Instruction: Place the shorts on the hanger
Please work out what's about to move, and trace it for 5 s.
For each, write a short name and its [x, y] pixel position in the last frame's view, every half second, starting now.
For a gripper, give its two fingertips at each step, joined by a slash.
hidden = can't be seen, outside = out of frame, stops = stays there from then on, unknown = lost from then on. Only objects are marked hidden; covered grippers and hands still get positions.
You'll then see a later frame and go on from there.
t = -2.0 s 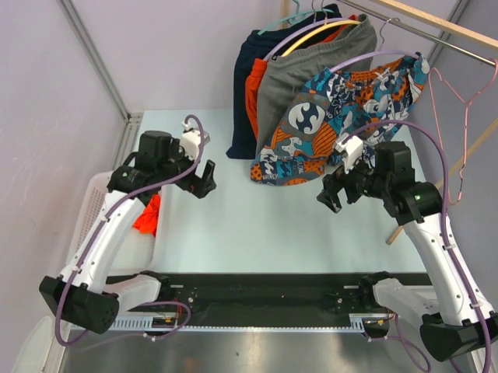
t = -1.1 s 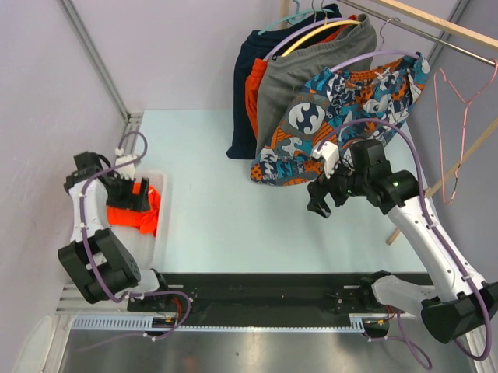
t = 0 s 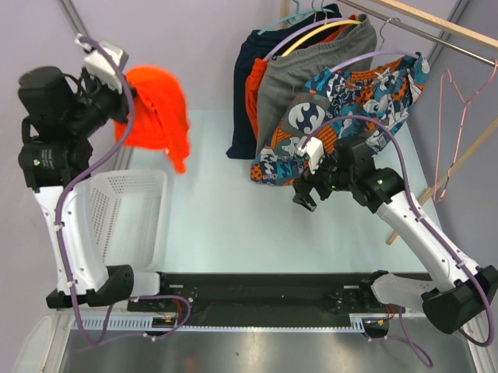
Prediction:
orange drawstring shorts: [154, 113] [221, 132] [255, 208] [267, 223] [269, 226] [265, 212] [264, 202] [272, 224] [272, 224] [273, 226] [276, 231]
robot's left gripper: [138, 88]/[138, 88] [218, 116]/[218, 116] [265, 189]/[265, 189] [216, 176]/[228, 192] [197, 186]/[212, 200] [189, 183]/[204, 192] [208, 174]/[217, 196] [214, 203]/[219, 225] [217, 203]/[223, 224] [217, 204]/[223, 225] [251, 208]/[252, 234]
robot's right gripper: [294, 199]/[309, 176] [299, 196]/[315, 173] [303, 195]/[319, 172] [296, 203]/[308, 180] [262, 218]/[265, 195] [253, 169]/[254, 168] [275, 196]/[277, 183] [298, 242]/[296, 216] [278, 240]/[270, 214] [283, 226]/[283, 226] [309, 246]/[309, 246]

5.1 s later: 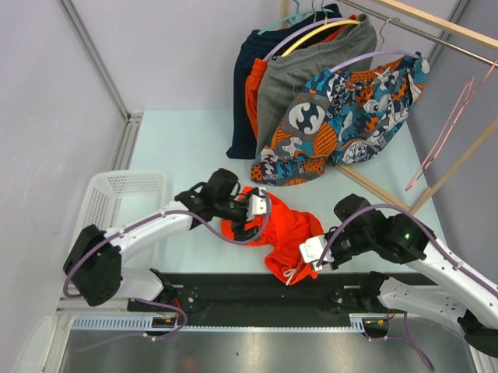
orange drawstring shorts: [277, 232] [277, 232] [275, 230] [272, 203] [268, 195] [264, 250] [260, 249] [260, 249] [260, 249] [264, 218] [262, 189]
robot's left gripper: [262, 214]/[261, 239] [283, 239]/[275, 263] [272, 234]/[272, 234] [227, 167]/[227, 167] [253, 184]/[253, 184] [241, 182]/[244, 206] [224, 196]/[230, 213] [230, 212]/[234, 226] [231, 225]/[231, 225] [222, 156]/[222, 156] [203, 121]/[203, 121]
robot's right gripper: [314, 254]/[314, 254] [316, 254]/[316, 254] [316, 242]/[316, 242] [327, 170]/[327, 170] [278, 104]/[278, 104] [287, 154]/[305, 132] [306, 223]/[314, 201] [307, 246]/[311, 228] [304, 236]/[304, 236] [316, 181]/[316, 181] [336, 109]/[336, 109]

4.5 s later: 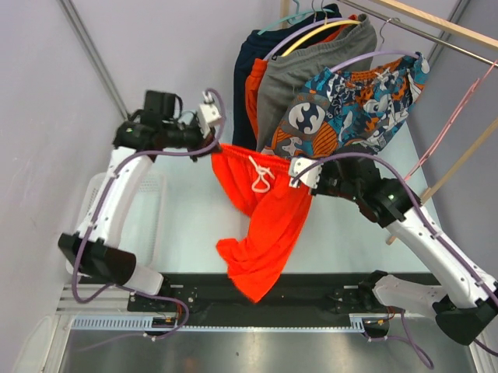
orange drawstring shorts: [264, 214] [262, 188] [262, 192] [266, 235] stops
pink wire hanger: [450, 126] [450, 126] [450, 126] [450, 126] [450, 126] [450, 126] [450, 126] [450, 126] [449, 125] [447, 123] [439, 119]
robot's left gripper: [222, 149]/[222, 149] [202, 124]/[202, 124] [212, 136]/[212, 136] [221, 219]/[221, 219] [218, 227]/[221, 245] [233, 194]/[237, 218] [239, 181]/[245, 206] [245, 171]/[251, 199] [247, 172]/[252, 200] [247, 167]/[254, 196] [249, 169]/[255, 197]
robot's right gripper: [317, 173]/[317, 173] [338, 109]/[338, 109] [328, 129]/[328, 129] [305, 218]/[305, 218] [307, 237]/[305, 211] [308, 177]/[326, 144] [423, 119]/[469, 119] [442, 143]/[466, 161] [431, 133]/[440, 139] [436, 134]/[436, 134] [436, 126]/[436, 126]

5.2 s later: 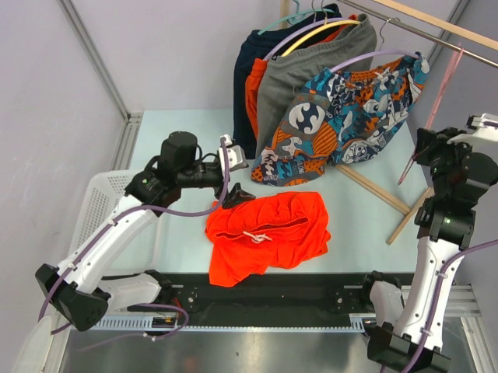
pink wire hanger: [432, 117] [377, 166] [344, 198] [315, 207] [290, 214] [287, 217] [285, 213] [288, 207] [292, 212] [292, 215] [289, 216]
robot's left gripper: [250, 168]/[256, 197] [250, 172]/[257, 201] [247, 174]/[254, 204] [248, 175]/[251, 206] [245, 205]/[243, 223] [245, 216]/[245, 216] [246, 215]/[246, 215] [243, 202]/[244, 217] [219, 209]/[224, 228] [215, 222]/[218, 240] [217, 220]/[220, 238]
robot's right gripper: [422, 129]/[422, 129] [377, 186]/[377, 186] [356, 210]/[356, 210] [320, 223]/[320, 223] [308, 220]/[308, 220] [303, 220]/[303, 211] [282, 210]/[283, 187] [280, 202]/[280, 202] [295, 208]/[295, 208] [287, 212]/[287, 212] [285, 216]/[285, 216]

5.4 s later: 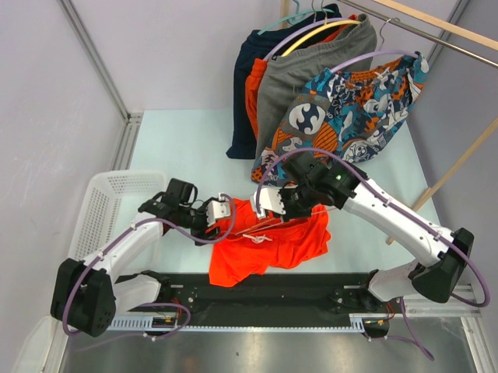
pink wire hanger: [286, 217] [279, 216] [274, 212] [270, 212] [268, 212] [268, 216] [267, 224] [266, 223] [261, 213] [260, 208] [266, 209]
robot's left gripper: [217, 223]/[219, 240] [218, 234]/[219, 237] [222, 222]/[223, 225] [223, 221]/[224, 227] [227, 219]/[228, 224] [227, 222]/[227, 222] [225, 226]/[225, 226] [223, 227]/[223, 227] [218, 222]/[218, 222] [216, 214]/[216, 214] [223, 214]/[223, 214]
robot's right gripper: [284, 215]/[284, 215] [276, 215]/[276, 215] [264, 210]/[264, 210] [257, 209]/[257, 209] [256, 208]/[256, 208] [266, 209]/[268, 187] [293, 208]/[300, 193] [293, 228]/[297, 216] [311, 216]/[311, 216] [323, 214]/[323, 214] [320, 214]/[320, 214]

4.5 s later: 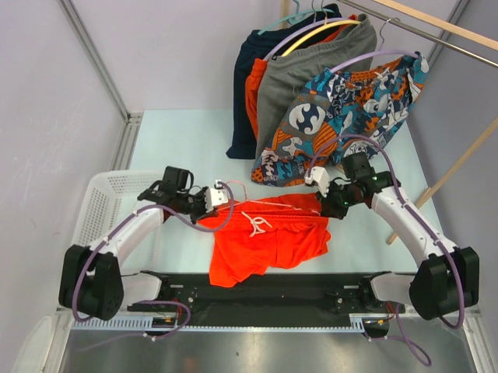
orange drawstring shorts: [266, 235] [267, 235] [267, 235] [279, 235] [290, 241] [298, 242] [306, 238] [320, 224] [365, 191] [375, 158] [377, 146]
pink wire hanger: [260, 208] [265, 209] [269, 205] [292, 206] [315, 216] [328, 221] [339, 220] [360, 203] [410, 145] [400, 95] [407, 80]
robot's left gripper: [216, 214]/[216, 214] [223, 214]/[223, 214] [226, 201]/[226, 201] [247, 183]/[247, 183] [278, 187]/[278, 187] [301, 177]/[301, 177] [323, 156]/[317, 181] [299, 125]/[303, 158] [284, 133]/[290, 165] [280, 139]/[285, 171] [276, 144]/[280, 177]
robot's right gripper: [323, 214]/[323, 214] [320, 214]/[320, 214] [319, 214]/[327, 192] [298, 195]/[302, 179] [323, 214]/[324, 210] [326, 234]/[328, 230] [335, 234]/[335, 234] [348, 217]/[348, 217] [393, 154]/[393, 154] [373, 111]/[373, 111] [385, 97]/[385, 97]

